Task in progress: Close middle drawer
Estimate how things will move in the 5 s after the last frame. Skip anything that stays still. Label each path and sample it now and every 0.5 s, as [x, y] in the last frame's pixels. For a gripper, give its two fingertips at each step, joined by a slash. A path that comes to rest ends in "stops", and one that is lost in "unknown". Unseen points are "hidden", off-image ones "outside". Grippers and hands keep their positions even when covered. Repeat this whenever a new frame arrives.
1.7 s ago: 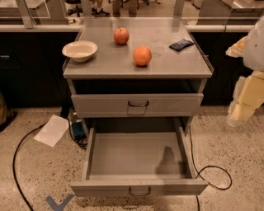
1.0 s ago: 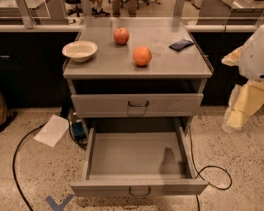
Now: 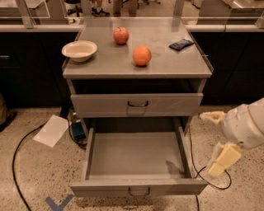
robot gripper: [201, 116]/[210, 176] [197, 127]/[205, 187] [190, 139]/[198, 198] [184, 153]/[191, 206] [181, 169]/[187, 209] [178, 177]/[184, 209] [174, 179]/[181, 209] [165, 182]/[173, 209] [164, 183]/[172, 209] [163, 184]/[171, 209] [162, 186]/[170, 209]

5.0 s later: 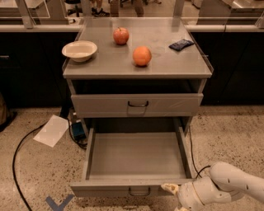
grey drawer with black handle: [138, 159] [138, 159] [138, 159] [137, 152] [137, 150] [137, 149] [137, 145] [137, 142] [137, 137] [136, 134] [136, 132]
robot gripper: [162, 186]/[170, 209] [161, 188]/[169, 209] [160, 190]/[169, 209] [163, 179]/[171, 209] [163, 176]/[171, 209] [163, 174]/[169, 209] [162, 168]/[167, 204] [161, 162]/[165, 199] [159, 154]/[164, 189] [158, 149]/[163, 183] [159, 146]/[163, 179]

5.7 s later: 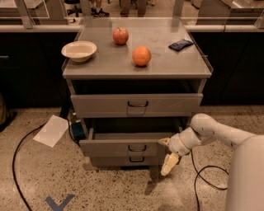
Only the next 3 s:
grey drawer with black handle: [136, 131] [136, 131] [136, 131] [136, 127] [136, 125] [136, 124] [136, 122]
robot gripper: [159, 141]/[163, 174] [157, 143]/[162, 175] [152, 145]/[159, 175] [155, 139]/[160, 169] [156, 136]/[159, 166] [157, 134]/[159, 164] [157, 131]/[158, 160]

